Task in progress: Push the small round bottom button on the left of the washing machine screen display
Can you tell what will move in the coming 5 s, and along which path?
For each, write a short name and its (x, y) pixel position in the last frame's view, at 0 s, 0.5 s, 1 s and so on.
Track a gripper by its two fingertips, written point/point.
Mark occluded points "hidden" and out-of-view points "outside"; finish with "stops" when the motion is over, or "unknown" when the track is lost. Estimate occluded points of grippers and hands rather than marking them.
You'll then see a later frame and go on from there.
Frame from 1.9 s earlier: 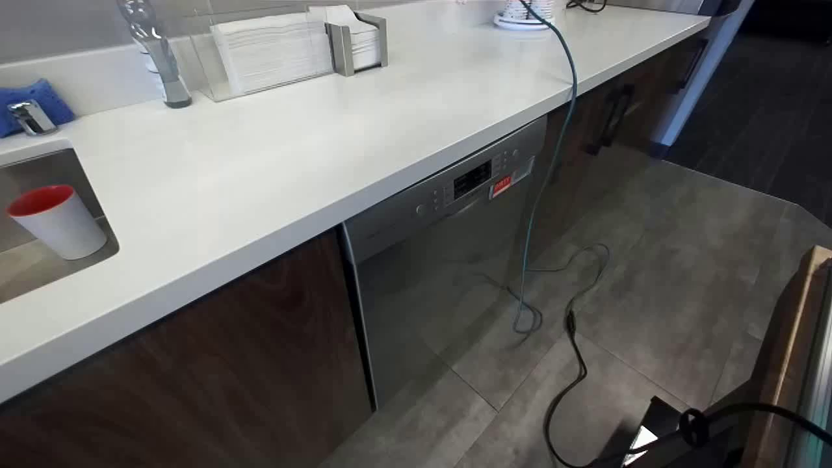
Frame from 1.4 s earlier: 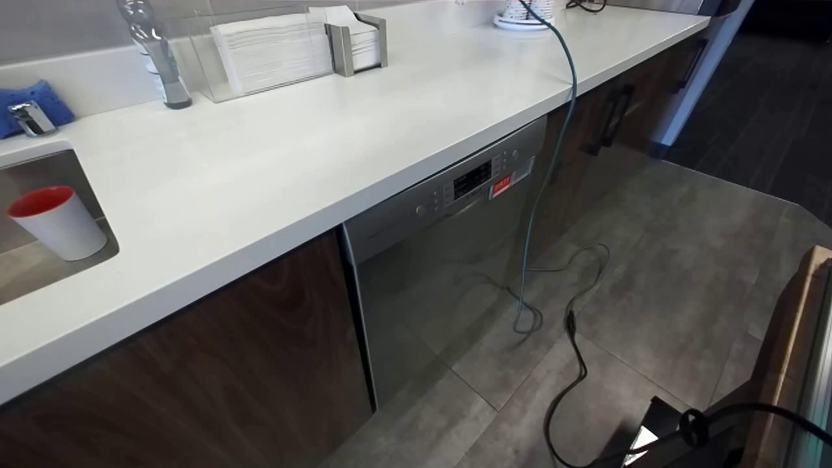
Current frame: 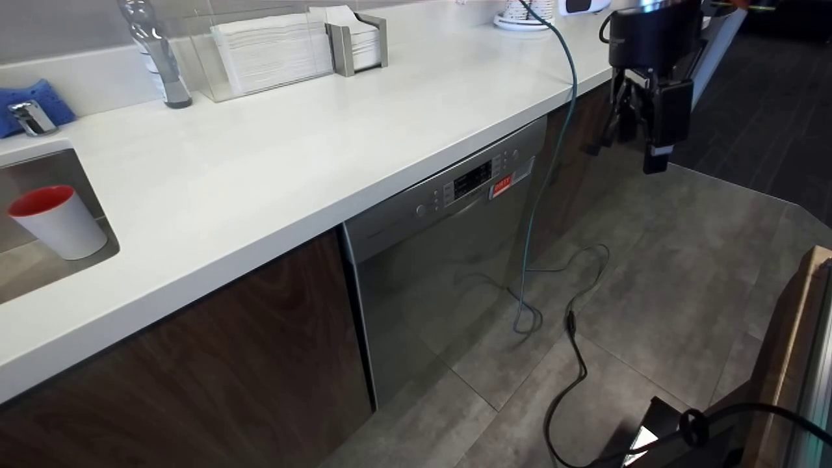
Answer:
gripper: (626, 139)/(650, 168) (626, 139)/(650, 168) (626, 139)/(650, 168) (626, 139)/(650, 168) (626, 139)/(650, 168) (622, 151)/(649, 182) (559, 214)/(597, 257) (530, 220)/(563, 264) (512, 215)/(547, 260) (493, 208)/(527, 254) (473, 207)/(501, 248)

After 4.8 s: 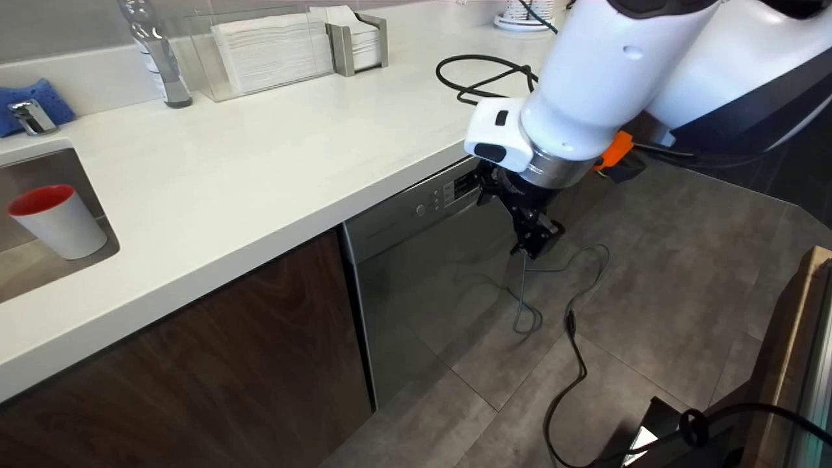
gripper: (482, 204)/(512, 249) (465, 218)/(482, 244) (455, 227)/(457, 231) (450, 221)/(450, 221) (450, 216)/(451, 217) (446, 212)/(446, 212) (442, 213)/(442, 213) stops

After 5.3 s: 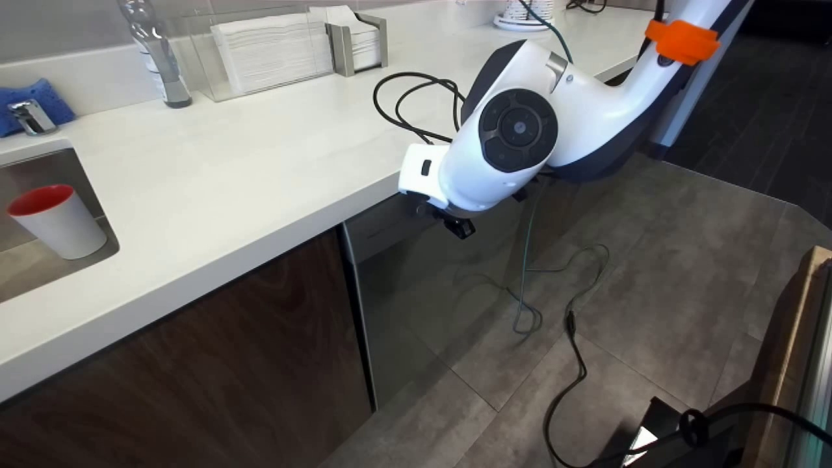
gripper: (436, 213)/(436, 214) (436, 213)/(436, 213) (436, 213)/(436, 213) (436, 213)/(436, 213) (436, 213)/(436, 213) (436, 213)/(436, 213) (436, 213)/(436, 213) (436, 213)/(436, 213) (439, 218)/(441, 221) (443, 215)/(456, 240) (464, 212)/(483, 256)

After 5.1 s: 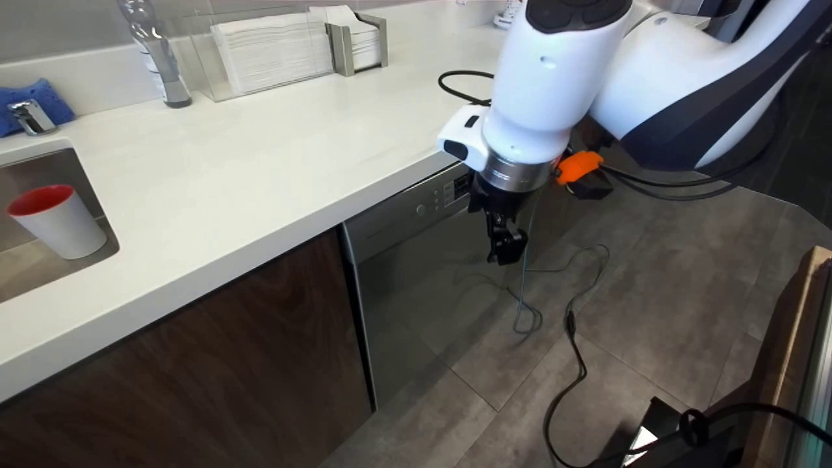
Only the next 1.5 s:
gripper: (472, 212)/(489, 257) (494, 200)/(503, 249) (504, 150)/(510, 206) (504, 129)/(511, 189)

